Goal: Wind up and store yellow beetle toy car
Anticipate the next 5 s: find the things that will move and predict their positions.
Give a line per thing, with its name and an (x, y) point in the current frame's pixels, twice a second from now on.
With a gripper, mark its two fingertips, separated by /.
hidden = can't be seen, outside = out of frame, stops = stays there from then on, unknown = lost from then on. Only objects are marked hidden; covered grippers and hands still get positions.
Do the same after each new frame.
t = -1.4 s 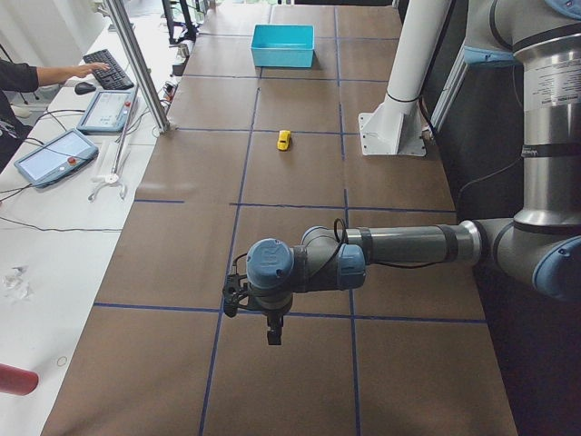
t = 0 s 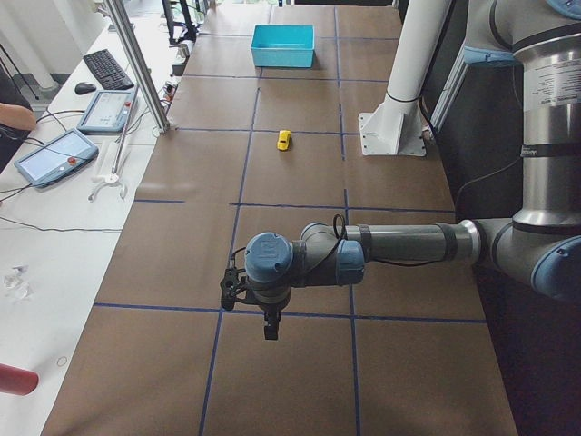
robot's left gripper: (274, 330)/(276, 295) (253, 302)/(261, 270) (235, 234)/(252, 212) (234, 177)/(256, 164) (256, 136)/(277, 127) (279, 117)/(299, 111) (278, 123)/(299, 121) (278, 127)/(298, 127) (275, 131)/(295, 132) stops

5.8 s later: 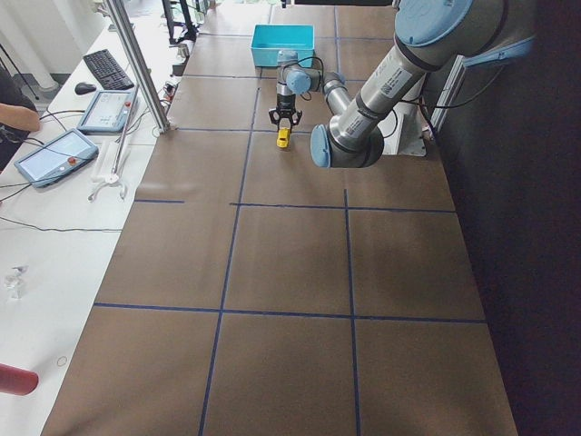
yellow beetle toy car: (283, 137) (286, 134) (288, 130) (289, 130) (288, 135) (288, 141) (289, 146) (290, 146) (295, 129) (302, 99) (304, 85)
robot's left gripper: (280, 125)/(290, 126) (284, 118)/(294, 120) (287, 118)/(297, 119) (286, 122)/(297, 123) (286, 128)/(296, 129) (285, 135)/(296, 136) (287, 141)/(298, 142) (283, 149)/(297, 151) (272, 160)/(294, 162) (261, 170)/(284, 173) (254, 199)/(279, 199)

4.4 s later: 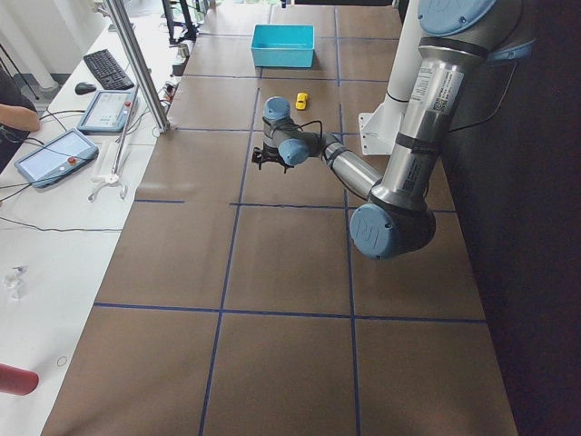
yellow beetle toy car: (301, 101) (304, 87) (307, 73) stops
robot's left gripper: (262, 168)/(284, 171) (255, 192)/(280, 193) (242, 236)/(270, 229) (249, 282)/(274, 262) (270, 318)/(278, 284) (272, 318)/(271, 283) (268, 316)/(267, 281) (271, 318)/(270, 283) (272, 325)/(269, 290) (273, 328)/(271, 293) (271, 323)/(269, 288)
robot's right gripper: (284, 10)/(285, 2) (283, 10)/(285, 2) (280, 11)/(280, 3) (276, 17)/(274, 8) (283, 27)/(278, 17) (293, 35)/(281, 28) (303, 46)/(286, 42) (315, 54)/(298, 53) (319, 61)/(302, 60) (318, 67)/(301, 66) (316, 71)/(299, 69)

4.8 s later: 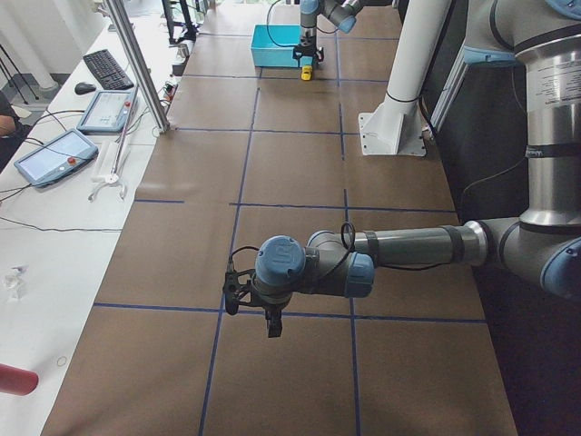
yellow beetle toy car: (307, 73) (307, 73) (307, 73) (305, 68) (299, 51) (293, 33) (289, 22) (288, 33) (287, 43) (287, 46) (287, 48)
robot's right gripper: (316, 69)/(300, 68) (316, 72)/(300, 71) (317, 73)/(301, 72) (314, 74)/(306, 73) (312, 64)/(304, 64) (299, 42)/(290, 41) (293, 20)/(284, 20) (286, 29)/(278, 28) (291, 46)/(283, 46) (292, 50)/(284, 50) (291, 51)/(283, 51)

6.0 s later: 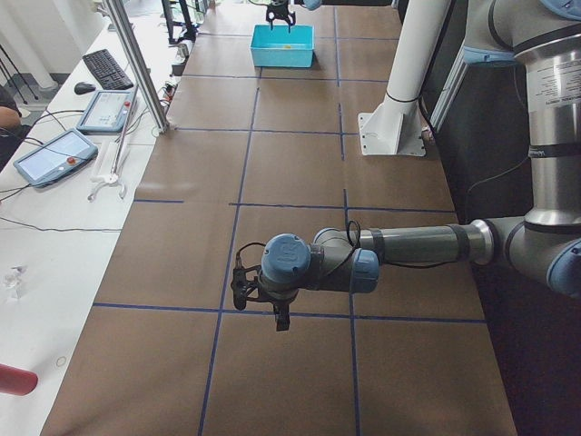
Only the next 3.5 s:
robot's right gripper: (289, 34)/(274, 32) (290, 10)/(278, 3) outside outside outside stops

